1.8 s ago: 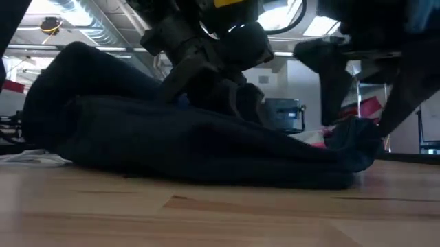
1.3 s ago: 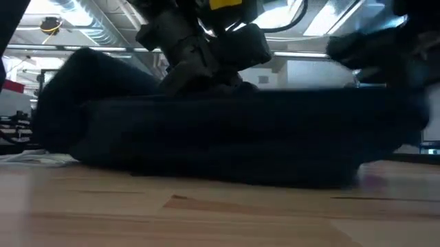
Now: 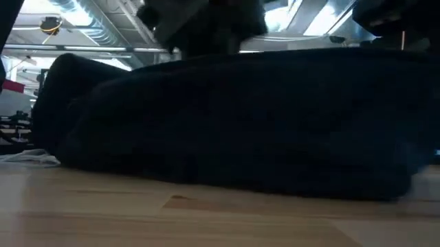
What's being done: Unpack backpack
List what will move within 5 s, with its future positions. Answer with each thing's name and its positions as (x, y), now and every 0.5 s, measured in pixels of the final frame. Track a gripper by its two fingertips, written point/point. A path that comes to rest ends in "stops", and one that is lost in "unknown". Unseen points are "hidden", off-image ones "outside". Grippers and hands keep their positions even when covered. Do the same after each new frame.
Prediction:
black backpack: (241, 123) (244, 123) (249, 123) (276, 123) (330, 119) (345, 123) stops
teal notebook: hidden hidden hidden hidden (157, 154) (157, 154) (157, 154) (157, 154) (157, 154) (153, 152) (144, 145)
left gripper: (217, 110)/(230, 104) (251, 72)/(282, 62) outside (77, 162)/(86, 152) (225, 133)/(229, 130) (201, 131)/(203, 129) (145, 137)/(147, 136) (146, 154)/(147, 151) (149, 157)/(149, 152) (143, 156)/(144, 151) (142, 152)/(144, 146)
right gripper: (421, 79)/(428, 80) (421, 75)/(428, 76) (419, 74)/(426, 75) (416, 73)/(423, 73) (338, 8)/(347, 10) (295, 12)/(302, 15) (250, 27)/(256, 32) (210, 57)/(226, 62) (210, 64)/(228, 67) stops

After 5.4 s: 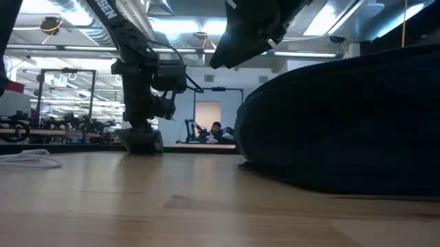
black backpack: (345, 123) (345, 123) (345, 123) (345, 123) (345, 123) (345, 123) (345, 123) (345, 123) (345, 123) (341, 123) (334, 123)
teal notebook: (140, 141) (138, 137) (187, 87) (236, 38) (265, 8) hidden (324, 25) (327, 39) (331, 62) (333, 75) hidden
left gripper: (141, 149)/(142, 145) (138, 147)/(140, 143) outside outside outside outside (298, 20)/(294, 24) (305, 37)/(301, 40) (316, 64)/(313, 67) (320, 90)/(317, 91) (313, 110)/(311, 105)
right gripper: (210, 66)/(228, 68) (223, 58)/(228, 62) outside outside outside outside outside outside outside outside outside

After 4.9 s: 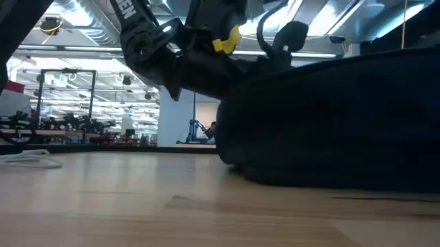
left gripper: (313, 108)/(311, 107) (316, 118)/(314, 95) (317, 109)/(324, 82) (279, 109)/(299, 90) (242, 91)/(247, 82) (30, 66)/(91, 85) (23, 105)/(62, 115) (16, 144)/(33, 145) (5, 148)/(11, 145) outside outside

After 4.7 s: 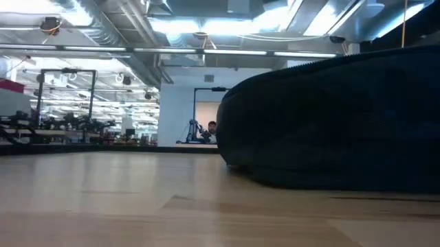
left gripper: outside outside outside (297, 54)/(295, 26) (277, 77)/(276, 44) (257, 100)/(258, 62) (245, 117)/(246, 81) (245, 124)/(244, 91) (239, 127)/(237, 91) (234, 124)/(232, 93) (245, 113)/(242, 79)

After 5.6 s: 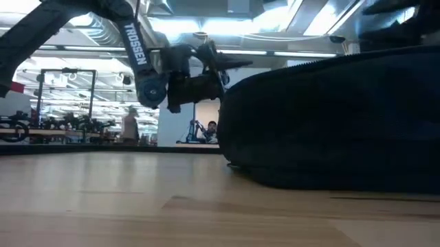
black backpack: (335, 123) (334, 123) (333, 123) (332, 123) (331, 123) (332, 123) (334, 121) (334, 118) (332, 115) (329, 114) (323, 114)
left gripper: (257, 99)/(253, 62) (272, 102)/(270, 91) (272, 102)/(272, 96) (270, 104)/(271, 98) (267, 106)/(269, 100) (268, 92)/(267, 78) (270, 68)/(263, 41) (266, 52)/(253, 14) (255, 57)/(242, 23) (247, 70)/(243, 54) (241, 75)/(239, 68)
right gripper: (357, 37)/(362, 12) (391, 73)/(395, 56) (395, 79)/(399, 62) (393, 79)/(396, 62) (385, 79)/(390, 63) (364, 70)/(384, 62) (341, 55)/(383, 58) (325, 37)/(379, 47) (321, 17)/(369, 30) (310, 18)/(343, 30) (280, 36)/(297, 36)

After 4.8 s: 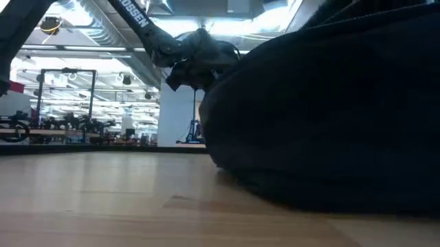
black backpack: (327, 113) (319, 114) (317, 114) (315, 112) (308, 112) (307, 114) (297, 119) stops
left gripper: (244, 73)/(241, 66) (237, 77)/(235, 70) (233, 69)/(230, 58) (229, 40)/(221, 15) (220, 17)/(217, 10) (221, 19)/(218, 12) (220, 21)/(217, 14) (216, 24)/(213, 18) (213, 27)/(210, 21) outside outside
right gripper: (296, 38)/(316, 38) (265, 34)/(278, 34) outside outside outside outside outside outside outside outside outside

